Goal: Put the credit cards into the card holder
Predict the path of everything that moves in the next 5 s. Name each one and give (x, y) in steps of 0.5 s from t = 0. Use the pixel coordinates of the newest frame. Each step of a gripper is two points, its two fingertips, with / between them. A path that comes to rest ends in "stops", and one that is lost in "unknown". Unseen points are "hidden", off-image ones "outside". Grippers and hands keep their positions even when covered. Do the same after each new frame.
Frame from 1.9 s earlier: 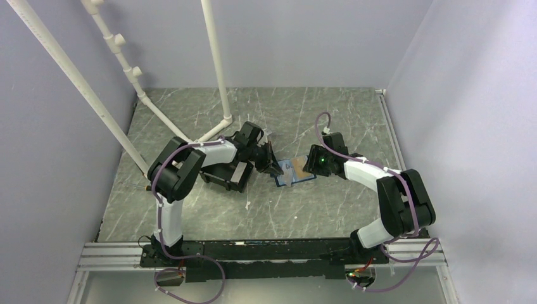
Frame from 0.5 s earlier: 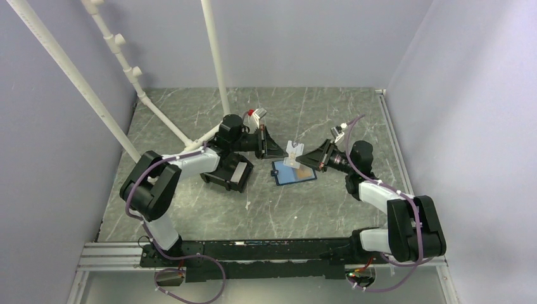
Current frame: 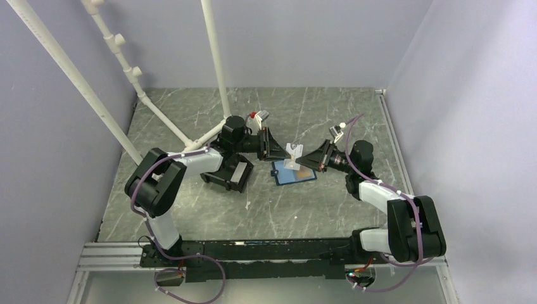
silver printed credit card: (293, 156) (287, 159) (286, 169) (286, 171) (286, 172) (285, 172) (287, 169) (288, 166) stops
robot's left gripper: (289, 157)/(290, 156) (285, 159)/(285, 159) (285, 169)/(285, 169) (285, 170)/(285, 170) (284, 171)/(284, 171) (283, 173)/(283, 173) (284, 171)/(284, 171) (285, 166)/(285, 166) stops
robot's right gripper: (296, 160)/(296, 160) (301, 150)/(310, 155) (302, 165)/(316, 166) (301, 168)/(313, 169) stops

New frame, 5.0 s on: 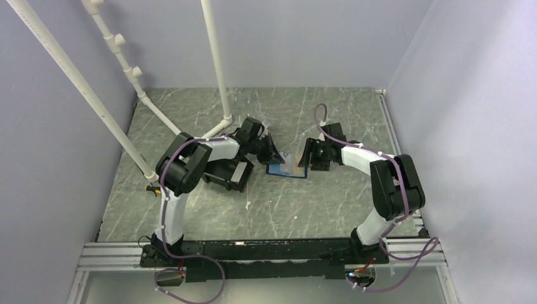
blue card holder: (287, 165) (286, 165) (285, 164) (284, 164) (285, 164) (288, 166) (292, 168) (294, 170) (297, 171) (303, 174) (304, 175)
silver printed credit card: (289, 163) (289, 162) (292, 162) (292, 163) (294, 164) (298, 167) (302, 169) (304, 172) (307, 172) (312, 174) (313, 174)
robot's left gripper: (284, 162)/(284, 162) (286, 162)/(286, 162) (285, 164)/(289, 162) (287, 164)/(296, 164) (286, 164)/(300, 166) (293, 167)/(308, 171) (294, 168)/(309, 171) (293, 170)/(308, 170) (297, 173)/(313, 175) (305, 176)/(321, 179) (258, 147)/(275, 151)
robot's right gripper: (299, 165)/(310, 168) (301, 163)/(306, 165) (301, 163)/(304, 164) (301, 163)/(304, 164) (302, 163)/(305, 164) (308, 165)/(313, 167) (305, 166)/(313, 169) (313, 161)/(327, 166) (306, 165)/(318, 170) (313, 164)/(326, 169) (309, 165)/(325, 169)

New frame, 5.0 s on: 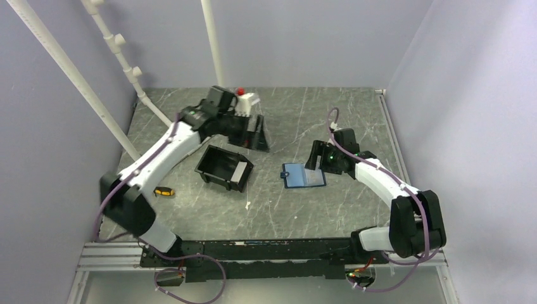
gray credit card with black stripe: hidden hidden hidden hidden hidden hidden (237, 172) (234, 170) (229, 146) (253, 124) (276, 125)
robot's left gripper: (252, 147)/(269, 150) (225, 172)/(243, 170) (229, 170)/(246, 168) (233, 172)/(247, 170) (236, 173)/(244, 171) (238, 172)/(241, 171) (238, 173)/(239, 172) (232, 170)/(232, 170) (226, 144)/(226, 144) (248, 125)/(248, 125) (264, 125)/(264, 125)
robot's right gripper: (307, 166)/(323, 169) (286, 170)/(302, 171) (282, 172)/(298, 173) (281, 172)/(296, 173) (281, 173)/(296, 174) (281, 174)/(296, 175) (281, 174)/(296, 175) (280, 175)/(295, 176) (278, 169)/(293, 170) (270, 131)/(274, 135) (275, 127)/(275, 128)

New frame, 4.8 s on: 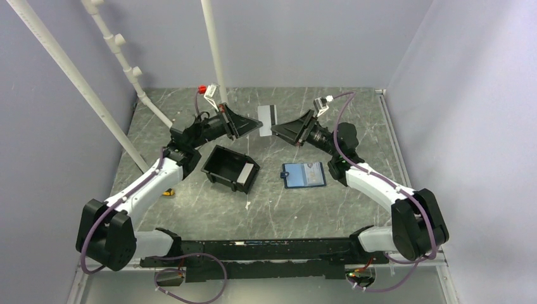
gray credit card with black stripe: (267, 120) (298, 136) (313, 173) (311, 176) (312, 175) (310, 175) (309, 174) (307, 173) (306, 172) stops
robot's left gripper: (261, 122)/(261, 122) (266, 140)/(273, 138) (291, 172)/(294, 172) (291, 180)/(291, 180) (288, 180)/(288, 180) (286, 179)/(286, 179) (285, 179)/(285, 179) (283, 178)/(283, 178) stops
robot's right gripper: (272, 126)/(273, 130) (302, 139)/(302, 139) (318, 172)/(318, 172) (314, 178)/(314, 178) (315, 177)/(315, 177) (314, 176)/(314, 176) (312, 176)/(312, 176) (310, 176)/(310, 176) (310, 177)/(310, 177) (309, 171)/(309, 171) (308, 172)/(308, 172)

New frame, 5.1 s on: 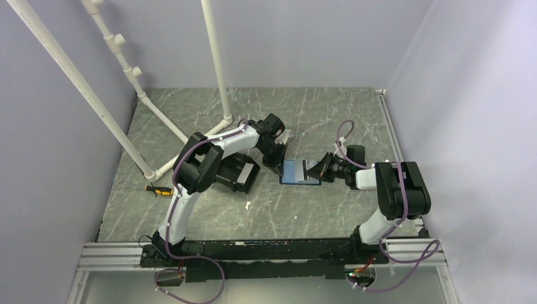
gray credit card with black stripe: (301, 170) (300, 170) (299, 170) (293, 171) (293, 171) (291, 169) (289, 167) (287, 166) stops
robot's left gripper: (282, 175)/(282, 175) (282, 175)/(282, 175) (282, 175)/(282, 175) (282, 175)/(282, 175) (282, 175)/(282, 175) (281, 175)/(281, 175) (279, 174)/(279, 174) (272, 168)/(278, 170) (269, 167)/(274, 167) (276, 162)/(281, 162) (278, 160)/(283, 160)
robot's right gripper: (306, 173)/(306, 173) (307, 171)/(309, 173) (305, 169)/(308, 170) (294, 169)/(297, 170) (297, 171)/(301, 172) (293, 170)/(298, 171) (292, 169)/(296, 169) (293, 167)/(297, 167) (292, 167)/(294, 167) stops

